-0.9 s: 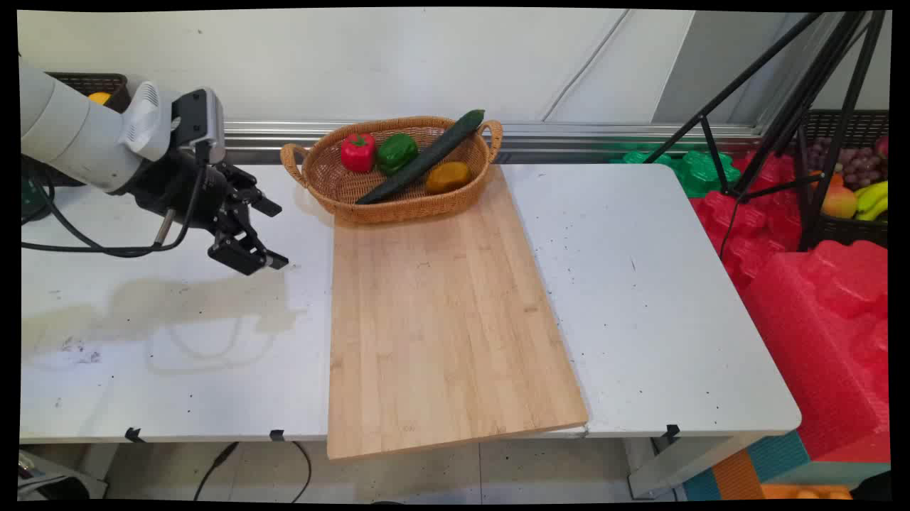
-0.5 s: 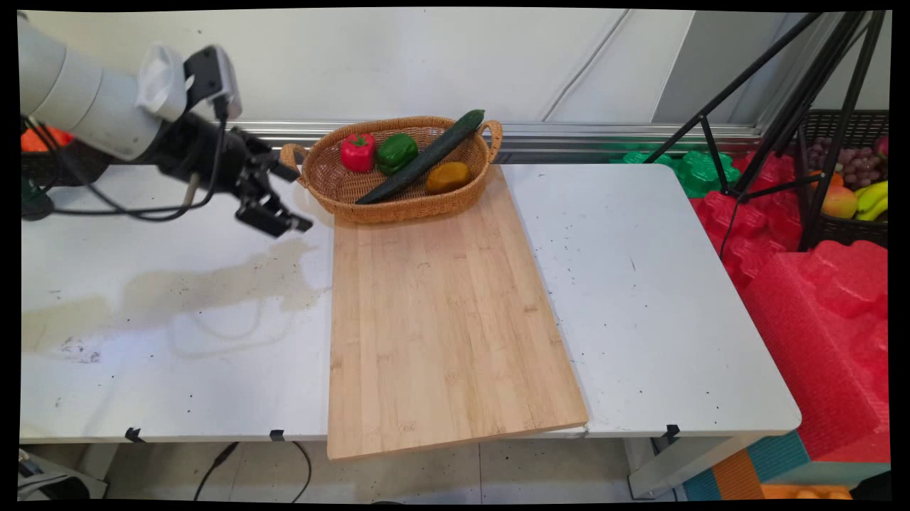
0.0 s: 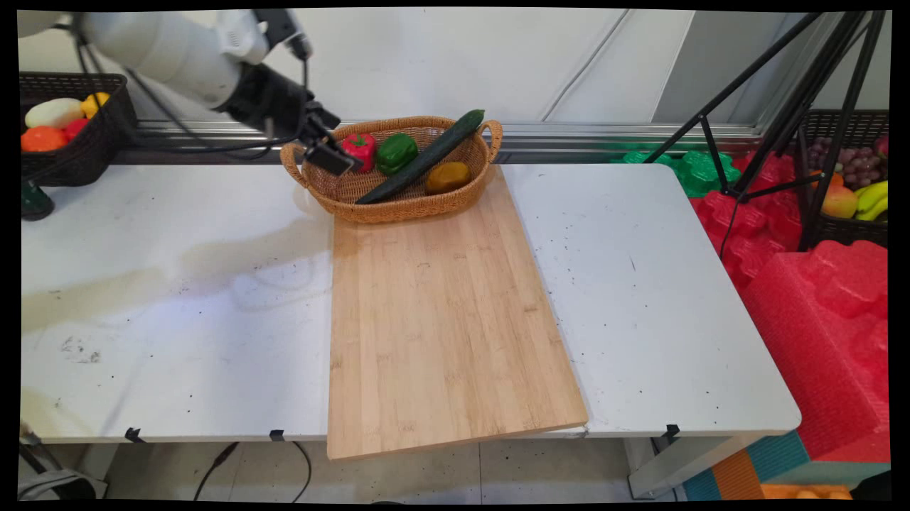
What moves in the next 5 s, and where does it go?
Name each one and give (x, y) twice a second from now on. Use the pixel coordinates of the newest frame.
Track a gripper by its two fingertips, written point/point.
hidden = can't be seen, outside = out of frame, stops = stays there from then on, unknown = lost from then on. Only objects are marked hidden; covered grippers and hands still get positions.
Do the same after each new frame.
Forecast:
long dark green cucumber: (422, 159) (422, 159) (422, 159) (422, 156) (423, 140) (423, 125) (427, 143) (433, 189) (439, 243) (442, 303) (445, 334)
black robot gripper: (340, 122)/(358, 165) (358, 140)/(374, 174) (375, 159)/(389, 184) (389, 170)/(401, 189) (388, 156)/(400, 174) (387, 142)/(399, 159) (384, 157)/(394, 175) (378, 198)/(385, 220) (374, 243)/(378, 268) (382, 290)/(380, 317) (390, 315)/(384, 339)

